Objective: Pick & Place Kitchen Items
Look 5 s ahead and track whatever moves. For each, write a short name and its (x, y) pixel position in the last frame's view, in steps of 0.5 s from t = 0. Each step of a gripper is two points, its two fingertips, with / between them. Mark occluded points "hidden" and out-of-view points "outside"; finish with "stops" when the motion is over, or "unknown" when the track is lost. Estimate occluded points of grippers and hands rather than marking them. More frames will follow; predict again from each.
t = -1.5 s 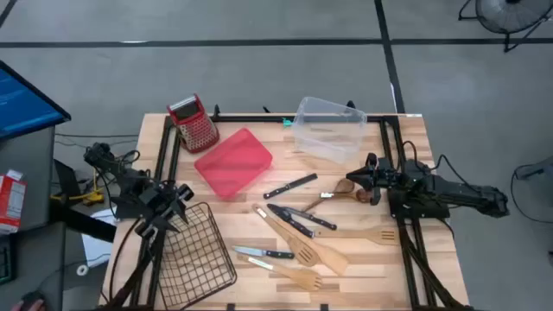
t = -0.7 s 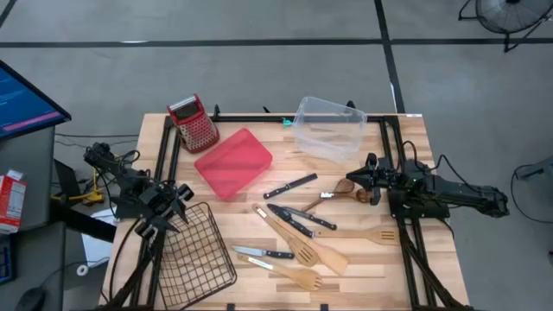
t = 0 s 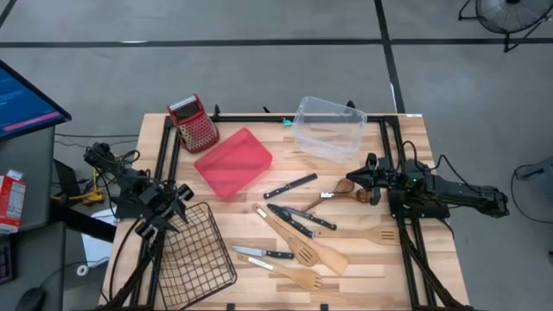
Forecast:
dark wooden spoon with white label: (351, 195) (351, 195) (351, 195) (351, 195) (351, 195) (351, 195) (351, 195) (351, 195) (351, 195) (350, 199) (339, 201)
robot's left gripper: (187, 226)/(180, 232) (185, 224)/(178, 231) (187, 205)/(181, 213) (162, 183)/(156, 191) (163, 183)/(157, 192) (167, 169)/(162, 177) (185, 157)/(182, 164) (206, 158)/(206, 164) (205, 155)/(205, 161) (203, 152)/(204, 157) (203, 149)/(204, 154)
robot's right gripper: (346, 176)/(346, 174) (346, 176)/(346, 174) (347, 172)/(347, 171) (370, 159)/(368, 155) (352, 173)/(353, 168) (352, 201)/(352, 194) (345, 205)/(346, 193) (343, 199)/(345, 188) (342, 201)/(344, 190) (342, 202)/(343, 196) (333, 203)/(334, 201)

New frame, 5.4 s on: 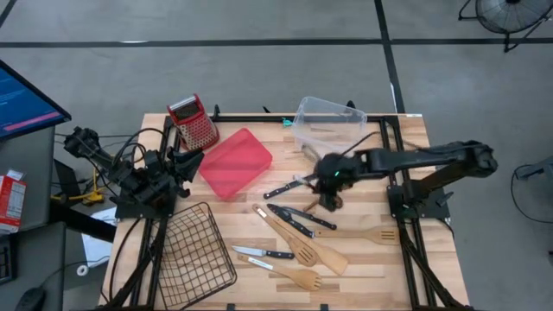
dark wooden spoon with white label: (320, 192) (309, 161) (296, 136) (314, 99) (331, 122) (329, 130) (328, 133) stops
robot's left gripper: (203, 149)/(204, 154) (202, 149)/(204, 154) (202, 149)/(204, 153) (202, 147)/(204, 152) (201, 146)/(204, 150) (201, 146)/(203, 149) (201, 145)/(203, 149) (201, 145)/(203, 150) (230, 158)/(235, 169) (274, 201)/(276, 216) (275, 232)/(275, 247)
robot's right gripper: (312, 190)/(312, 187) (303, 156)/(303, 154) (290, 130)/(290, 128) (310, 99)/(312, 97) (324, 121)/(326, 119) (322, 128)/(323, 126) (321, 128)/(323, 125) (326, 119)/(332, 109) (348, 138)/(351, 127) (352, 156)/(353, 144) (351, 155)/(353, 143)

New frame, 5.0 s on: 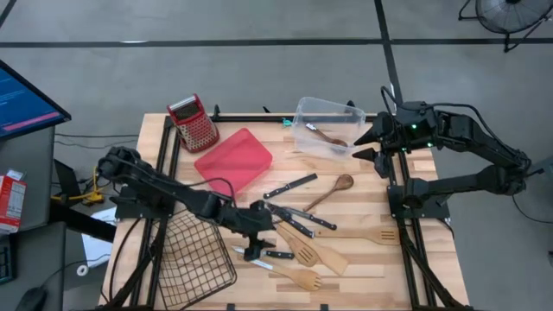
silver-bladed knife with black handle: (264, 252) (264, 252) (264, 252) (264, 252) (264, 250) (269, 232) (259, 199) (192, 191) (194, 176) (237, 146) (234, 154)
robot's left gripper: (275, 232)/(275, 247) (274, 236)/(274, 252) (282, 243)/(281, 258) (276, 246)/(275, 260) (275, 249)/(275, 252) (281, 239)/(282, 241) (277, 193)/(277, 196) (180, 186)/(175, 189) (196, 175)/(193, 179) (248, 124)/(251, 127) (245, 135)/(247, 137)
robot's right gripper: (351, 155)/(353, 143) (348, 156)/(350, 144) (348, 156)/(350, 144) (348, 156)/(350, 144) (348, 155)/(350, 144) (348, 154)/(350, 144) (345, 151)/(347, 141) (342, 147)/(344, 137) stops

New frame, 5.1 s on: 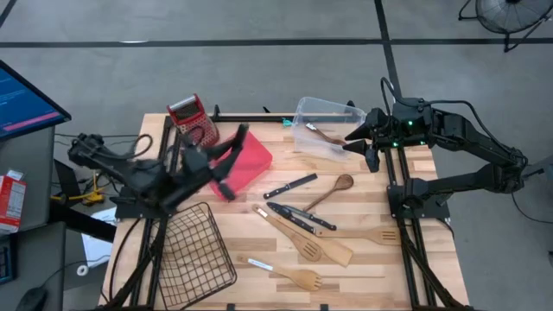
silver-bladed knife with black handle: (232, 157) (201, 178) (211, 210) (212, 225) (206, 234) (200, 251) (202, 261) (210, 251) (204, 254) (199, 255) (197, 254)
robot's left gripper: (238, 141)/(241, 144) (203, 168)/(204, 170) (213, 200)/(214, 202) (214, 218)/(215, 220) (208, 232)/(208, 234) (208, 243)/(208, 244) (208, 262)/(207, 264) (218, 254)/(216, 256) (210, 254)/(208, 257) (206, 262)/(204, 265) (205, 255)/(203, 258)
robot's right gripper: (342, 147)/(344, 138) (342, 149)/(344, 140) (342, 149)/(344, 139) (342, 149)/(344, 140) (332, 152)/(335, 143) stops

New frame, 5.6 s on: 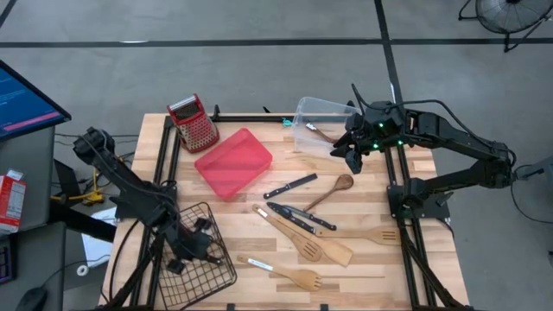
robot's left gripper: (205, 257)/(203, 260) (208, 263)/(206, 266) (208, 263)/(206, 266) (208, 263)/(206, 267) (208, 263)/(206, 266) (209, 261)/(205, 267) (207, 261)/(201, 273) (208, 245)/(201, 254) (206, 217)/(198, 228) (207, 218)/(199, 229) (209, 213)/(202, 224)
robot's right gripper: (330, 153)/(333, 145) (330, 153)/(333, 145) (330, 153)/(333, 145) (330, 154)/(333, 145) (330, 153)/(333, 145) (330, 153)/(333, 145) (328, 153)/(331, 146) (318, 181)/(319, 173) (328, 200)/(324, 186) (331, 198)/(327, 185) (334, 199)/(330, 189)

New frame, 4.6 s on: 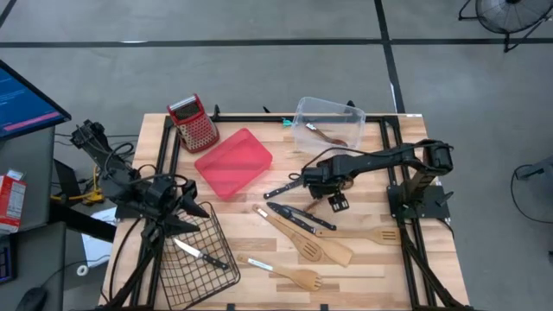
plain dark wooden spoon: (332, 190) (332, 190) (334, 177) (336, 162) (342, 156) (353, 165) (354, 162) (337, 136) (326, 122) (327, 130) (327, 132)
robot's left gripper: (208, 217)/(200, 229) (210, 212)/(203, 223) (210, 212)/(203, 223) (210, 211)/(203, 222) (211, 206)/(205, 217) (211, 205)/(205, 217) (212, 201)/(207, 212) (212, 198)/(208, 209) (212, 197)/(208, 208) (213, 193)/(209, 204) (213, 192)/(210, 203)
robot's right gripper: (333, 198)/(328, 185) (334, 199)/(331, 191) (330, 196)/(329, 195) (314, 180)/(314, 178) (350, 157)/(349, 155) (376, 184)/(373, 180) (332, 133)/(332, 130) (321, 110)/(323, 108) (324, 122)/(326, 120) (325, 132)/(327, 130) (326, 133)/(328, 131)

